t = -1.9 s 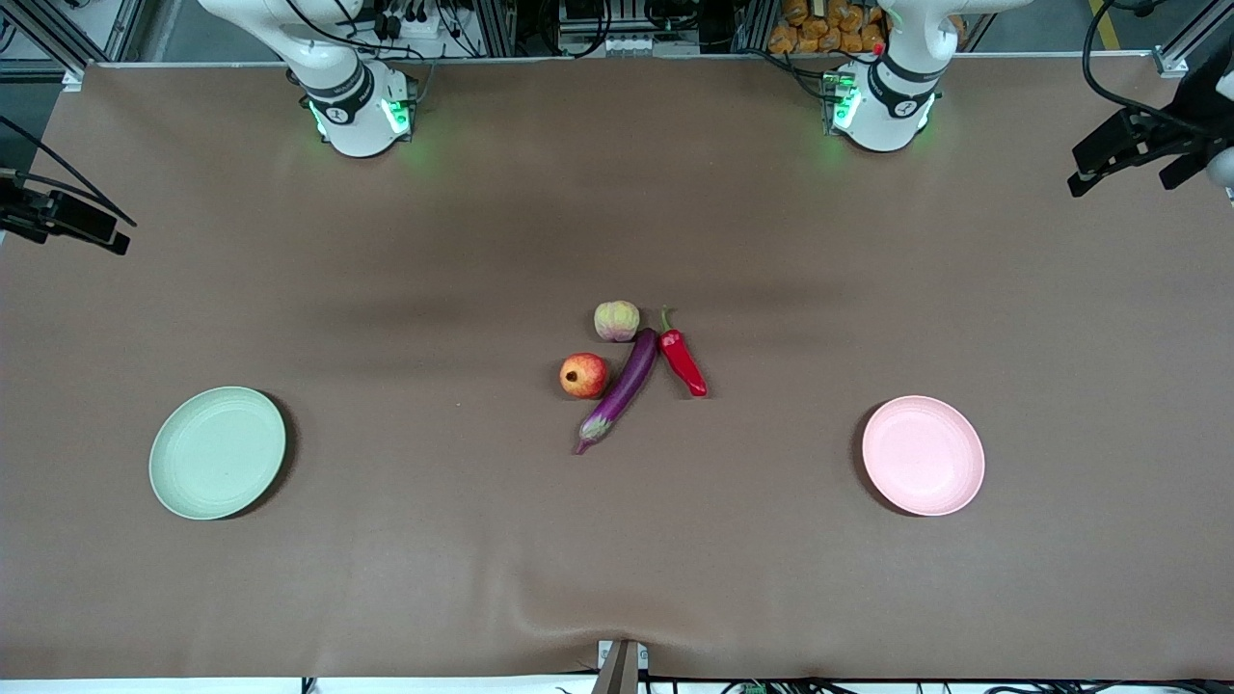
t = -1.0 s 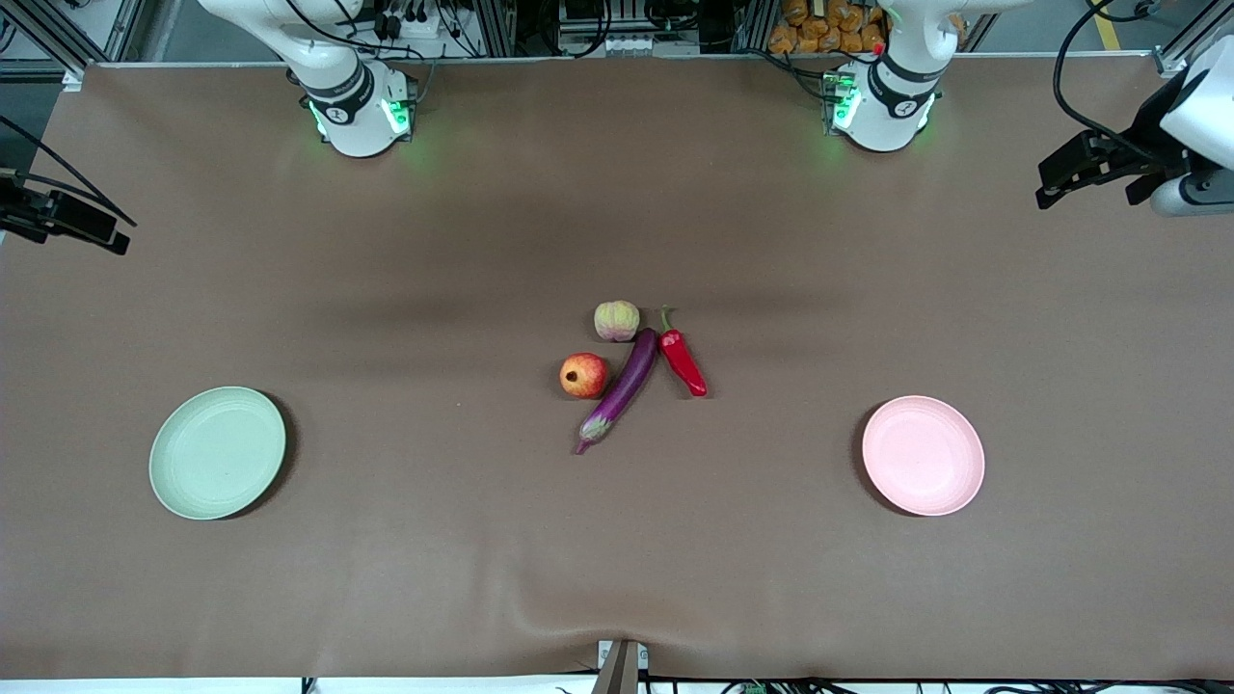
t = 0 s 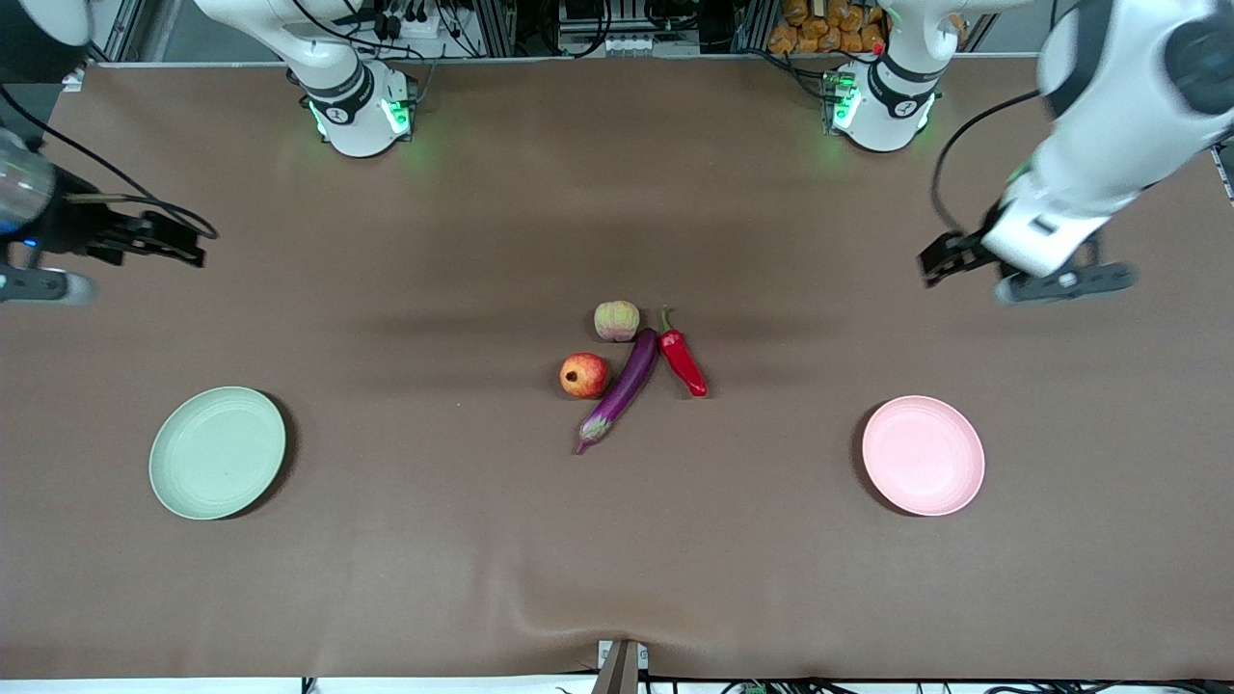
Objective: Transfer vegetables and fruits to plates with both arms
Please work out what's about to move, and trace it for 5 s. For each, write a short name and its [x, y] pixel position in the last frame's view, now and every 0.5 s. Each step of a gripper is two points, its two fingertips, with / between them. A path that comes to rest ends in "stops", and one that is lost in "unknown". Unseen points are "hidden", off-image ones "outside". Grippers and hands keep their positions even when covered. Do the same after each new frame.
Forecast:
red chili pepper: [683, 360] [683, 360] [683, 360] [696, 369] [726, 388] [756, 407] [826, 432] [897, 447] [938, 446] [948, 444] [951, 443]
red pomegranate: [584, 376] [584, 376] [584, 376] [584, 376] [584, 376] [584, 376] [584, 376] [583, 378] [540, 390] [356, 396] [227, 419]
robot's left gripper: [922, 286]/[988, 277] [767, 333]/[818, 312] [700, 359]/[739, 332] [681, 375]/[712, 349] [671, 374]/[691, 358] [713, 408]/[725, 396] [823, 449]/[835, 436] [893, 460]/[907, 448] [923, 455]/[939, 447] [958, 443]/[974, 437] [943, 447]/[992, 430]
robot's right gripper: [131, 260]/[205, 260] [263, 284]/[329, 269] [450, 348]/[496, 300] [497, 380]/[534, 328] [513, 408]/[545, 362] [525, 409]/[556, 364] [556, 397]/[589, 356] [565, 396]/[597, 360] [542, 407]/[576, 373] [302, 417]/[334, 382] [203, 451]/[243, 414]

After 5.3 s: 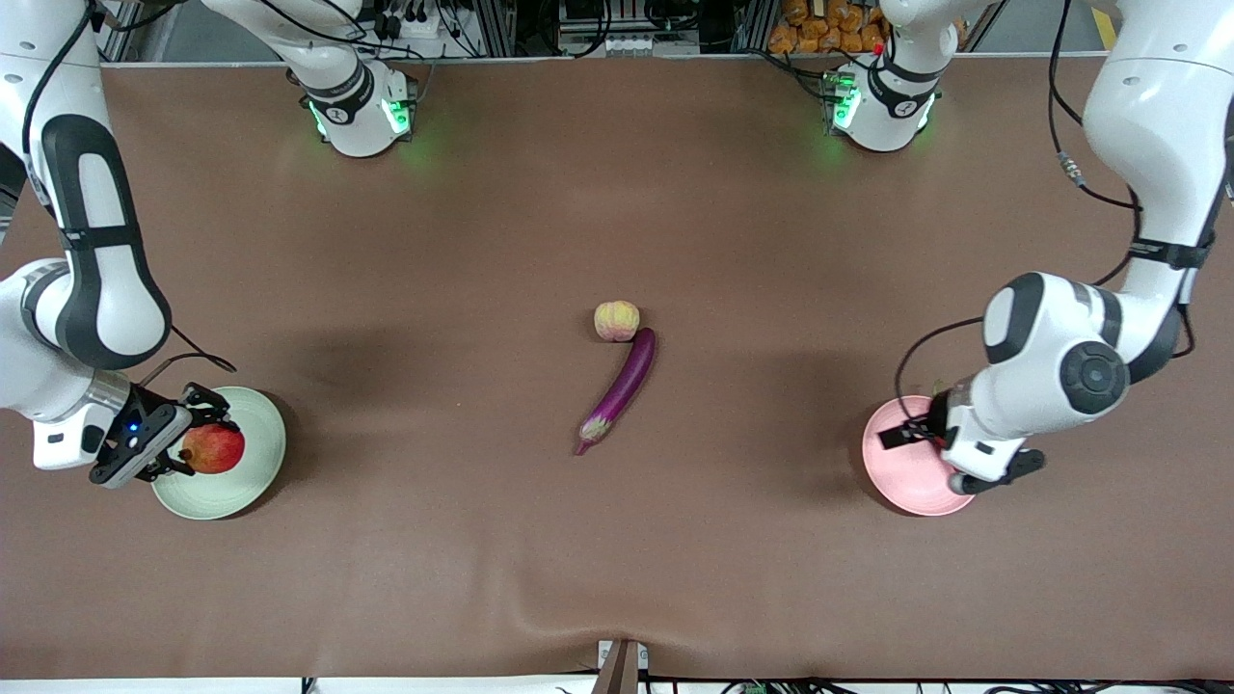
red pomegranate: [214, 447] [210, 460] [214, 465] [245, 443] [258, 434] stops
purple eggplant: [619, 389] [619, 389] [619, 389] [619, 389] [619, 389] [619, 389] [620, 392] [649, 418] [760, 475] [913, 469] [954, 461]
robot's left gripper: [887, 438]/[935, 419] [715, 407]/[768, 394] [630, 388]/[684, 377] [592, 364]/[645, 357] [583, 371]/[634, 366] [584, 382]/[635, 388] [596, 393]/[639, 407] [609, 403]/[629, 410] [754, 489]/[775, 490] [907, 485]/[928, 480] [953, 474]/[972, 468]
robot's right gripper: [193, 469]/[234, 430] [194, 472]/[237, 427] [248, 443]/[288, 404] [300, 413]/[343, 383] [332, 390]/[372, 368] [365, 382]/[408, 359] [377, 379]/[420, 356] [377, 379]/[420, 356] [434, 372]/[480, 348] [549, 338]/[596, 318] [586, 332]/[631, 314]

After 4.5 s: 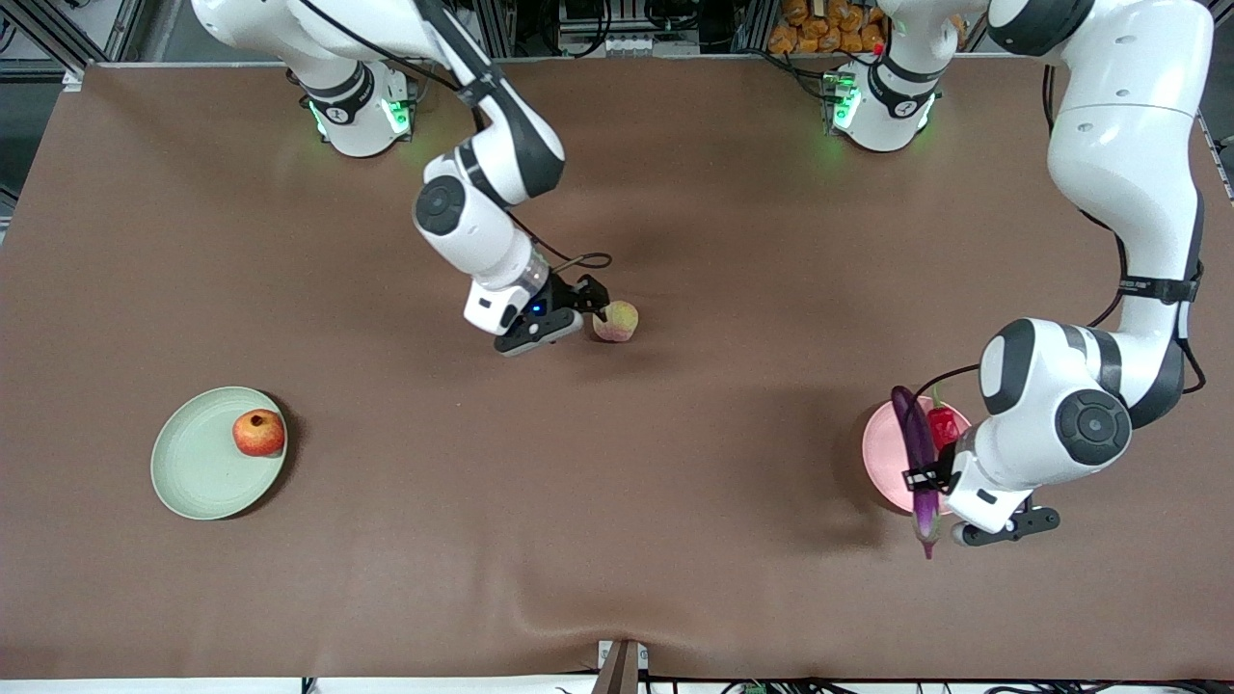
purple eggplant: [918, 467] [952, 461] [935, 459] [922, 457] [932, 455] stops
yellow-green peach: [617, 320] [617, 321] [613, 328] [593, 341] [486, 380] [340, 400] [231, 423] [196, 459] [175, 483] stops
robot's left gripper: [913, 481]/[933, 476] [953, 473]/[972, 468] [917, 472]/[936, 465] [919, 469]/[941, 461] [909, 481]/[961, 461] [939, 480]/[997, 460] [1005, 435]/[1074, 417] [1062, 377]/[1137, 359] [1093, 312]/[1176, 296] [1107, 260]/[1192, 249] [1085, 234]/[1166, 226]
robot's right gripper: [555, 338]/[602, 318] [587, 331]/[632, 313] [591, 324]/[636, 308] [582, 344]/[623, 332] [468, 379]/[513, 370] [309, 409]/[354, 385] [193, 442]/[233, 405] [177, 459]/[212, 415] [187, 453]/[221, 407] [161, 414]/[205, 377] [126, 320]/[188, 300]

